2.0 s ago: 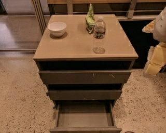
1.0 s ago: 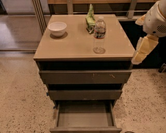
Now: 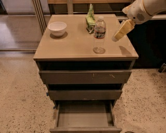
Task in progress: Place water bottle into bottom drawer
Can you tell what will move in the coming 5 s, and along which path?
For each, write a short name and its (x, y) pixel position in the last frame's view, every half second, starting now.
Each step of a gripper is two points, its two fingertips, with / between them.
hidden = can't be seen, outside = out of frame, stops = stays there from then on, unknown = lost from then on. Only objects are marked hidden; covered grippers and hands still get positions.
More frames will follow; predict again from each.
clear plastic water bottle: (99, 36) (99, 36) (99, 36) (99, 36) (99, 36) (99, 36) (99, 36) (99, 35) (101, 37) (103, 39) (105, 41)
robot gripper with yellow fingers: (114, 39)/(123, 10) (112, 41)/(121, 13) (107, 41)/(116, 15) (101, 38)/(109, 14) (98, 39)/(105, 16) (95, 39)/(101, 20) (93, 36)/(98, 25) (94, 35)/(98, 26) (95, 36)/(99, 27) (97, 39)/(102, 28) (99, 42)/(104, 29)

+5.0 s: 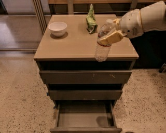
clear plastic water bottle: (105, 41) (104, 56) (104, 70) (103, 84) (101, 97) (99, 99) (93, 104) (93, 105) (91, 110) (91, 111) (91, 112)
robot gripper with yellow fingers: (99, 42)/(104, 29) (99, 56)/(103, 44) (98, 71)/(102, 59) (98, 85)/(101, 74) (96, 98)/(98, 87) (95, 101)/(96, 91) (91, 107)/(91, 97) (90, 108)/(90, 98) (88, 113)/(88, 104) (88, 115)/(88, 106) (89, 117)/(88, 108)

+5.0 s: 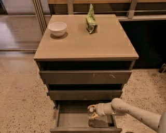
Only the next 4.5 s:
robot gripper with yellow fingers: (89, 117)/(88, 108) (90, 116)/(90, 107) (92, 115)/(92, 107) (91, 114)/(91, 106) (91, 114)/(91, 106) (91, 115)/(91, 107) (91, 116)/(91, 108) stops

